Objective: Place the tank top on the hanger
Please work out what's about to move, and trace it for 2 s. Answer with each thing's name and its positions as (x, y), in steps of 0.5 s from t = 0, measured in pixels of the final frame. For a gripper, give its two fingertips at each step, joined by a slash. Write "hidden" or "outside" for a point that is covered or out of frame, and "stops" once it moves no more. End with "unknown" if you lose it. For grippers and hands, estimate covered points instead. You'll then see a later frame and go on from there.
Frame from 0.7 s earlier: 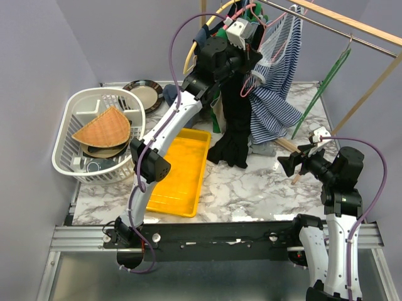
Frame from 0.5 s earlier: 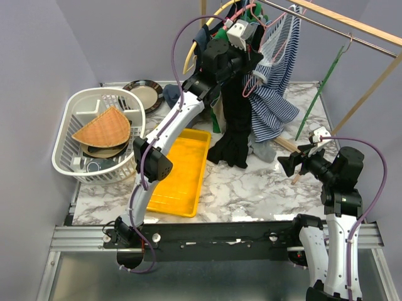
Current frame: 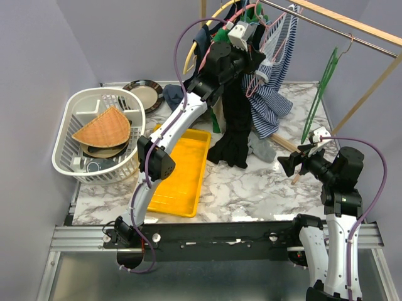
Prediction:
blue and white striped tank top: (269, 77) (264, 84) stops
thin pink wire hanger: (270, 48) (259, 55) stops
robot's left gripper: (263, 54)/(263, 55) (250, 47)/(263, 52) (218, 56)/(238, 68) (156, 122)/(178, 135) unknown
robot's right gripper: (279, 157)/(298, 147) (280, 156)/(300, 146) (284, 155)/(306, 145) (323, 136)/(357, 135) unknown

